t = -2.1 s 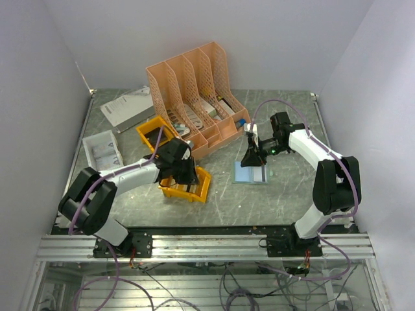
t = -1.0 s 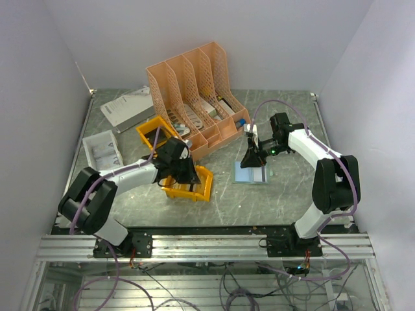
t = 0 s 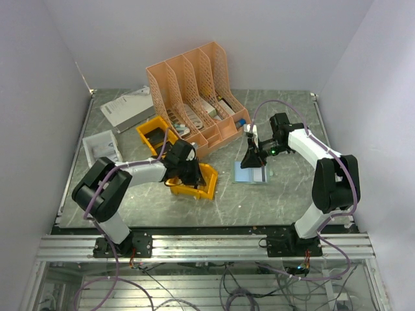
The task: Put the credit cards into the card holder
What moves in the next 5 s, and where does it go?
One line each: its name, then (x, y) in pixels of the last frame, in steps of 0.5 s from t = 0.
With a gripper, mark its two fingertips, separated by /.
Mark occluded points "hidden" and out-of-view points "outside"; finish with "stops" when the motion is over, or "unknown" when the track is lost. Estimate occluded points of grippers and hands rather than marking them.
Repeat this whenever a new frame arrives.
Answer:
gold credit card with black stripe: (191, 181) (189, 180) (187, 178) (185, 178) (183, 174) (180, 168) (186, 162) (214, 160) (224, 157) (231, 153) (233, 153)
robot's left gripper: (205, 184)/(205, 184) (196, 182)/(196, 182) (193, 179)/(196, 178) (193, 179)/(193, 179) (186, 173)/(186, 173) (176, 164)/(176, 164) (182, 158)/(182, 158) (213, 160)/(213, 160) (225, 153)/(225, 153) (231, 152)/(231, 152) (231, 152)/(231, 152)
robot's right gripper: (241, 167)/(241, 165) (241, 167)/(241, 165) (241, 167)/(241, 165) (241, 167)/(241, 165) (241, 167)/(241, 165) (240, 168)/(240, 166) (238, 165)/(238, 162) (247, 152)/(246, 143) (242, 155)/(241, 147) (236, 153)/(235, 149) (235, 152)/(235, 151)

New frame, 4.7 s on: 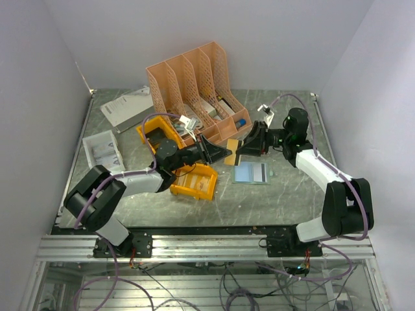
gold credit card with black stripe: (233, 152) (233, 154) (232, 155) (233, 153) (238, 152) (246, 153) (254, 154) (258, 162) (258, 169) stops
robot's left gripper: (231, 152)/(231, 152) (231, 153)/(231, 153) (227, 155)/(230, 157) (230, 165)/(230, 165) (230, 167)/(230, 167) (230, 169)/(230, 169) (221, 160)/(225, 161) (233, 176)/(238, 176) (235, 178)/(240, 179) (231, 178)/(236, 179) (231, 177)/(236, 178)
robot's right gripper: (236, 151)/(235, 149) (235, 152)/(235, 152) (234, 153)/(234, 153) (236, 152)/(236, 152) (241, 150)/(240, 148) (240, 150)/(240, 150) (261, 133)/(261, 132) (263, 159)/(263, 159) (262, 165)/(262, 165) stops

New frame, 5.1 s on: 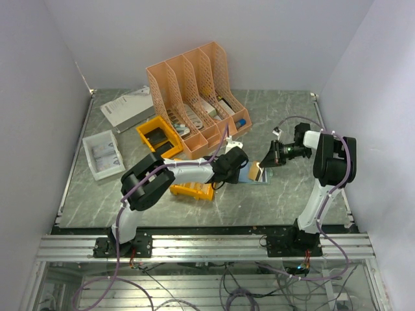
gold credit card with black stripe: (255, 172) (252, 173) (251, 173) (249, 173) (247, 173) (246, 173) hidden hidden hidden hidden hidden
robot's left gripper: (231, 177)/(236, 178) (231, 177)/(236, 178) (231, 177)/(236, 178) (231, 176)/(236, 178) (232, 176)/(237, 177) (257, 171)/(263, 172) (259, 172)/(262, 172) (252, 171)/(257, 171) (249, 170)/(254, 171) (247, 168)/(253, 168) (247, 167)/(253, 167)
robot's right gripper: (260, 166)/(260, 166) (256, 167)/(257, 167) (254, 168)/(255, 168) (250, 167)/(251, 167) (249, 165)/(250, 166) (248, 165)/(249, 165) (248, 165)/(249, 165) (247, 165)/(248, 165) (245, 163)/(248, 165) (248, 161)/(252, 163) (256, 159)/(258, 160)

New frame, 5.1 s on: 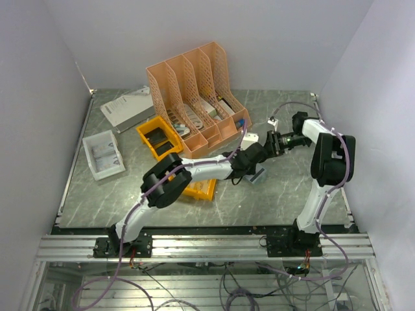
robot's left gripper: (246, 166)/(252, 167) (234, 146)/(235, 147) (226, 157)/(227, 158) (229, 160)/(230, 160) (231, 165)/(232, 165) (232, 169)/(233, 169) (232, 166)/(235, 166) (229, 162)/(235, 162) (231, 165)/(236, 165) (235, 165)/(235, 165) (237, 164)/(237, 164)
robot's right gripper: (257, 158)/(260, 158) (262, 170)/(262, 170) (251, 168)/(251, 168) (252, 166)/(252, 165) (252, 165)/(252, 164) (252, 164)/(253, 164) (254, 158)/(254, 157) (252, 165)/(253, 165) stops

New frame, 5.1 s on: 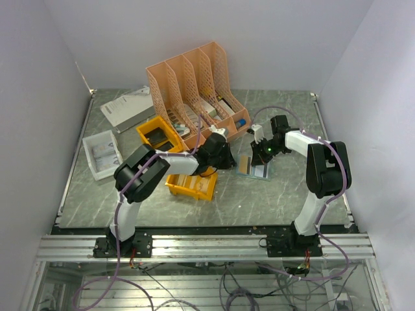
robot's left gripper: (236, 164)/(236, 164) (236, 167)/(236, 167) (236, 168)/(236, 168) (236, 167)/(236, 167) (237, 167)/(237, 167) (237, 168)/(237, 168) (239, 169)/(239, 169) (240, 170)/(240, 170) (240, 166)/(240, 166) (242, 167)/(242, 167) (249, 167)/(249, 167)
robot's right gripper: (252, 164)/(253, 164) (252, 164)/(253, 164) (252, 164)/(253, 164) (252, 164)/(253, 164) (252, 164)/(253, 164) (252, 164)/(253, 164) (252, 164)/(253, 164) (252, 165)/(253, 164) (252, 165)/(253, 164) (253, 164)/(254, 163) (265, 155)/(267, 154)

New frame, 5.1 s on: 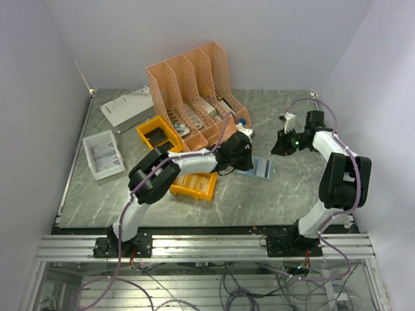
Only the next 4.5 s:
yellow bin with gold cards: (192, 180) (192, 180) (192, 180) (192, 180) (192, 180) (195, 182) (200, 183) stops
robot's left gripper: (253, 168)/(253, 168) (259, 173)/(260, 173) (225, 151)/(232, 153) (185, 169)/(198, 170) (191, 179)/(202, 179) (198, 183)/(206, 183) (210, 180)/(215, 179) (210, 183)/(216, 183) (213, 185)/(217, 184) (213, 182)/(213, 182)
robot's right gripper: (271, 152)/(273, 151) (279, 147)/(281, 147) (262, 149)/(263, 147) (243, 155)/(244, 153) stops

